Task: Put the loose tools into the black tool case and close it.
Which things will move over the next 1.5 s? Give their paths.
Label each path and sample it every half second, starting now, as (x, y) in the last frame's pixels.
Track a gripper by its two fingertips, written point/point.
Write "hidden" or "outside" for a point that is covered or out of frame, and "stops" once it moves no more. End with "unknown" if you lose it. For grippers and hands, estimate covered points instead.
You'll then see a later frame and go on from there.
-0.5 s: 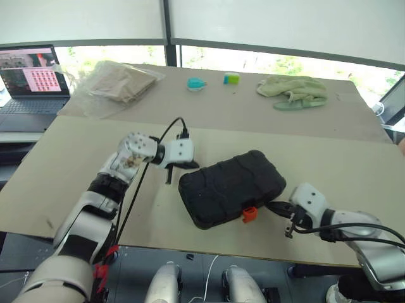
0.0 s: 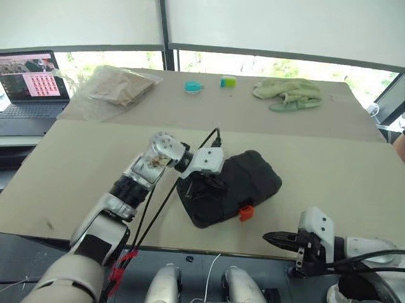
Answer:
right gripper: (263, 237)/(264, 235) (252, 227)/(253, 224) (240, 217)/(242, 214) (237, 213)/(238, 210)

